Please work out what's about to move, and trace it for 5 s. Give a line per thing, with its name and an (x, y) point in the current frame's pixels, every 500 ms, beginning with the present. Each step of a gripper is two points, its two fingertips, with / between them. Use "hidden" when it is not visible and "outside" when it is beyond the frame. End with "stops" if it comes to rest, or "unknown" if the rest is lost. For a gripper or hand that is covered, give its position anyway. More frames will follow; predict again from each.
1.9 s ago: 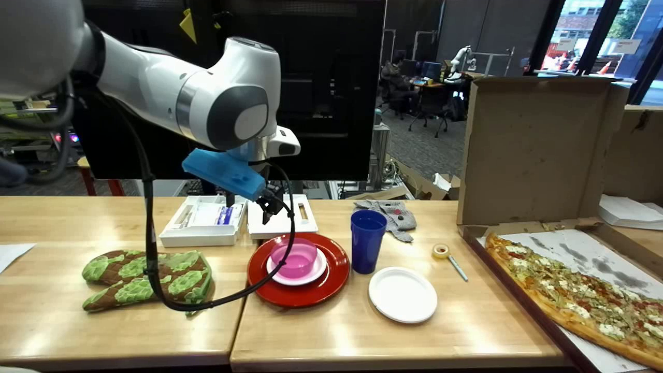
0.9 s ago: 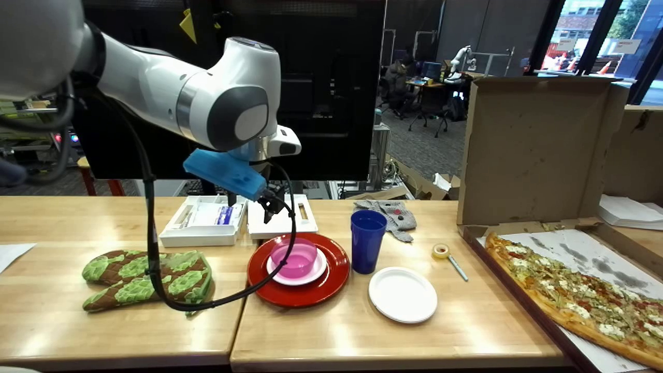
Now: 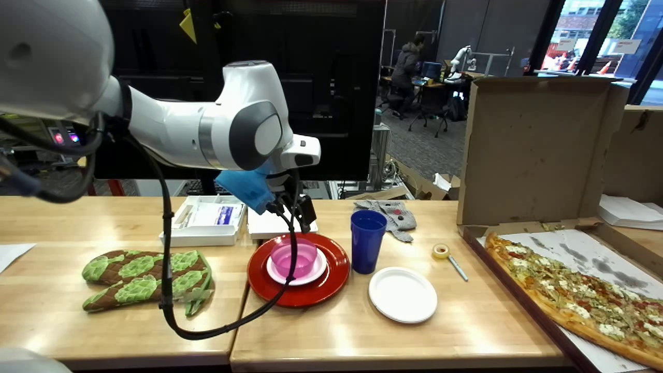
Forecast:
gripper: (306, 232)/(282, 216) (327, 243)/(306, 222) (343, 251)/(323, 227) (351, 255)/(331, 230) (353, 256)/(333, 230) (361, 250)/(341, 224) (374, 241)/(354, 216) (389, 235)/(367, 213) (400, 232)/(375, 212) (405, 232)/(374, 217) (408, 227)/(374, 213)

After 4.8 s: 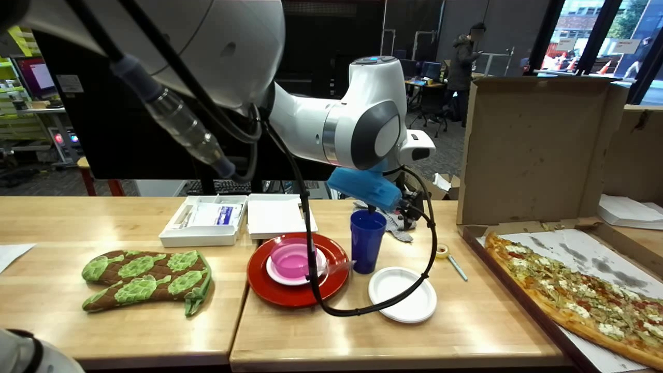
blue plastic cup: (367, 241) (367, 241) (367, 241) (367, 241) (367, 242) (369, 244) (372, 245) (370, 244) (363, 237) (356, 231) (352, 230)
gripper: (407, 228)/(374, 214) (407, 228)/(374, 215) (411, 229)/(376, 218) (415, 233)/(380, 223) (410, 238)/(376, 229) (400, 238)/(383, 233) (393, 237)/(391, 237) (390, 240)/(388, 239) (383, 227)/(381, 226) (376, 219)/(374, 219) (367, 215)/(365, 215)

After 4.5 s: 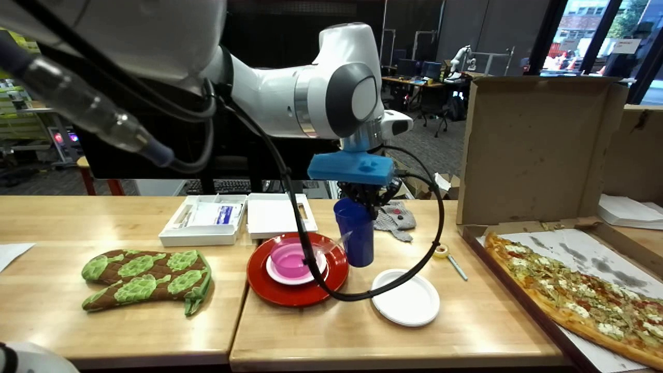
blue plastic cup: (355, 231) (351, 230) (349, 233) (347, 237) (347, 244) (342, 249) (328, 243) (322, 241) (323, 245) (320, 241) (315, 240)
gripper: (375, 219)/(373, 219) (366, 215)/(365, 215) (359, 214)/(357, 214) (349, 220)/(348, 221) (339, 228)/(338, 229) (337, 236)/(336, 236) (313, 226)/(312, 226) (306, 226)/(306, 227) (306, 230)/(306, 231) (303, 227)/(303, 227) (293, 227)/(294, 228)

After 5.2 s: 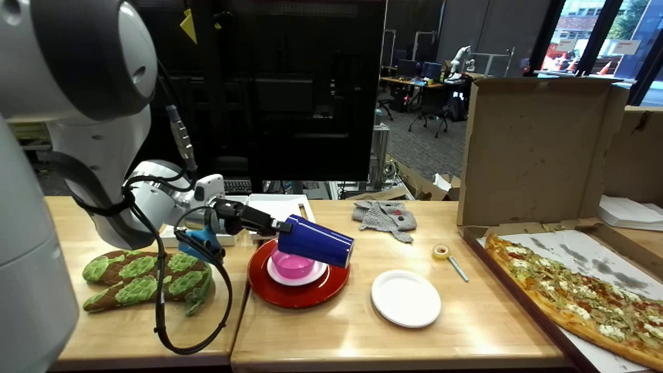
blue plastic cup: (314, 241) (312, 239) (310, 237) (309, 232) (308, 228) (308, 230) (309, 228) (311, 226) (311, 226) (311, 223) (311, 219)
gripper: (293, 229)/(294, 229) (292, 225)/(292, 225) (287, 225)/(288, 225) (285, 223)/(285, 223) (282, 219)/(283, 220) (282, 221)/(283, 222) (283, 219)/(284, 219) (284, 217)/(285, 218) (284, 218)/(285, 219) (283, 218)/(284, 218) (283, 212)/(284, 212)

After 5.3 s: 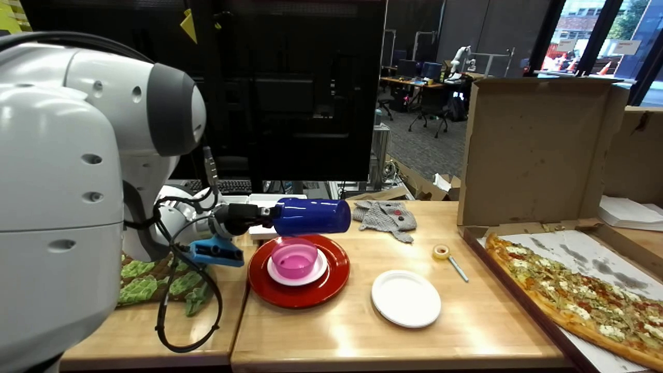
blue plastic cup: (311, 217) (311, 217) (312, 217) (315, 218) (319, 217) (319, 216) (320, 216) (322, 215) (324, 214) stops
small red pieces: (283, 235) (296, 257) stops
gripper: (282, 211)/(283, 212) (281, 211)/(282, 211) (282, 211)/(283, 211) (286, 212)/(287, 212) (290, 212)/(291, 213) (290, 210)/(291, 210) (290, 210)/(291, 210) (292, 210)/(293, 210) (295, 208)/(296, 208) (299, 208)/(300, 209) (301, 209)/(302, 209)

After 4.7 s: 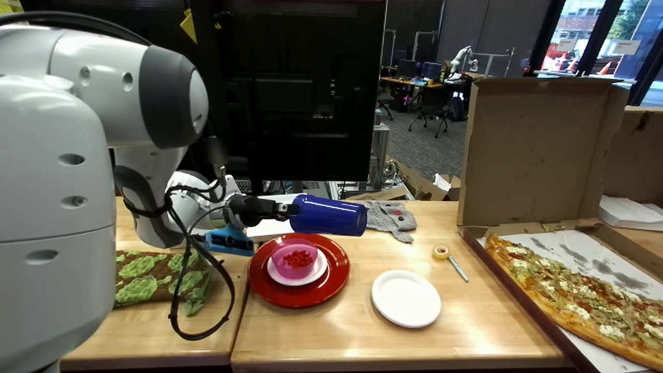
blue plastic cup: (326, 216) (328, 215) (331, 215) (336, 218) (343, 219) (350, 224) (359, 228) (366, 228) (364, 226) (361, 224) (358, 222)
gripper: (300, 209)/(300, 210) (302, 208)/(303, 208) (306, 207)/(307, 207) (313, 208)/(313, 208) (324, 208)/(324, 208) (333, 211)/(333, 211) (348, 214)/(347, 214) (358, 214)/(358, 215) (365, 211)/(364, 211) stops

